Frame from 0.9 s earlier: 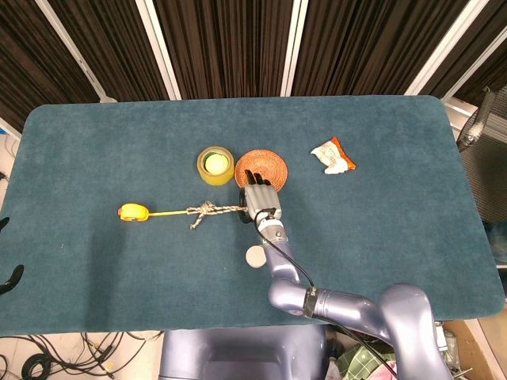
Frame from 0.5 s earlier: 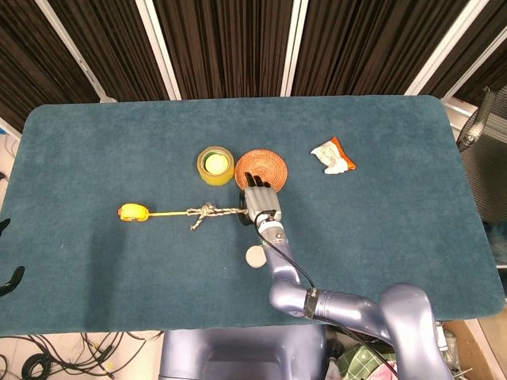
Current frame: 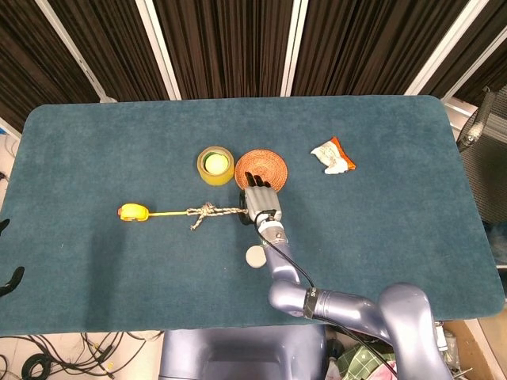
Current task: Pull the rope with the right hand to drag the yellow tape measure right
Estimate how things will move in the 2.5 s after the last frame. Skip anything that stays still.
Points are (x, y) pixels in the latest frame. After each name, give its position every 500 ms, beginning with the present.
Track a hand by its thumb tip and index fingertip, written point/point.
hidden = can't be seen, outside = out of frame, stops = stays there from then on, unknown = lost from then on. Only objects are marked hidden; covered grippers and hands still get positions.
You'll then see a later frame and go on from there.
yellow tape measure: (134, 212) (148, 212) (204, 209) (277, 203) (347, 198) (346, 200)
knotted beige rope: (212, 212) (225, 207) (281, 203) (354, 189) (422, 186) (379, 201)
right robot hand: (243, 212)/(242, 207) (260, 206)/(259, 199) (317, 200)/(316, 193) (392, 185)/(393, 178) (453, 181)/(456, 175) (386, 203)/(389, 168)

